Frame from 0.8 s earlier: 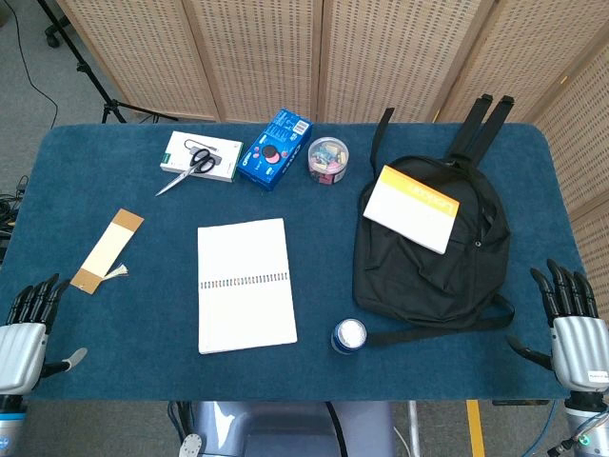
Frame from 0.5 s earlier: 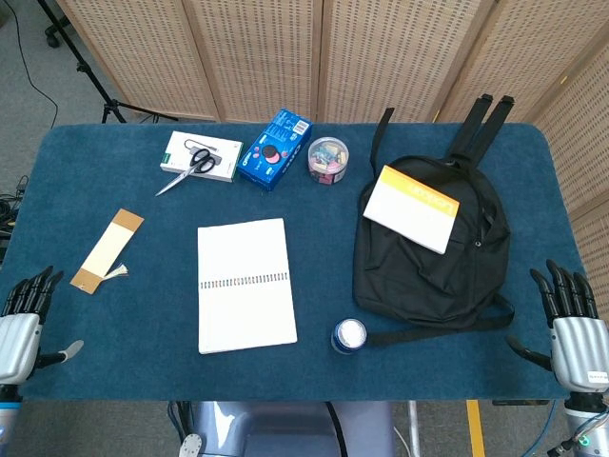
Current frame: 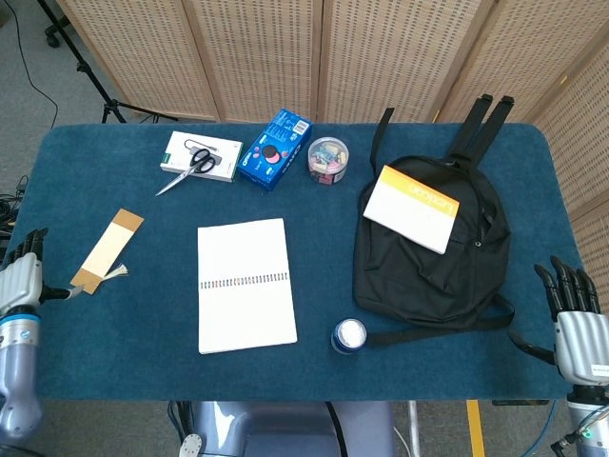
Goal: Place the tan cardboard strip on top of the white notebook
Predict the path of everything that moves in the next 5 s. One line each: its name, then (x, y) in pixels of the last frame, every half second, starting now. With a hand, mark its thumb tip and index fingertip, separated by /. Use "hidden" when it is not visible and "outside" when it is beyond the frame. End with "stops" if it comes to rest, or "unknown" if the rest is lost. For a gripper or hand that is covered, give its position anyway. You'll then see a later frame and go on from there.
tan cardboard strip with tassel: (108, 251) (108, 251) (108, 251) (106, 251) (107, 250) (108, 247) (124, 238) (174, 251) (216, 284) (238, 297) (245, 296)
left robot hand: (83, 287)/(48, 228) (117, 273)/(92, 239) (113, 272)/(88, 247) (111, 272)/(87, 250) (110, 273)/(87, 250) (106, 270)/(87, 245) (123, 260)/(105, 231) (165, 276)/(158, 241) (199, 305)/(203, 269) (219, 317)/(225, 282) (226, 317)/(232, 282)

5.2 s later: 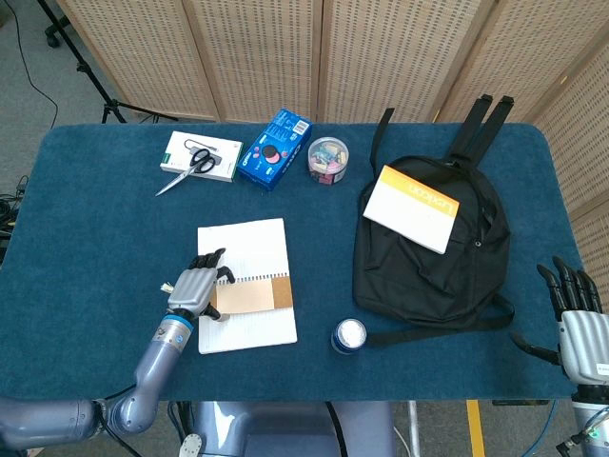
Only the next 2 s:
left robot hand: (228, 317)/(234, 282) (229, 319)/(235, 284) (228, 318)/(234, 277) (224, 318)/(228, 253) (207, 311)/(212, 243)

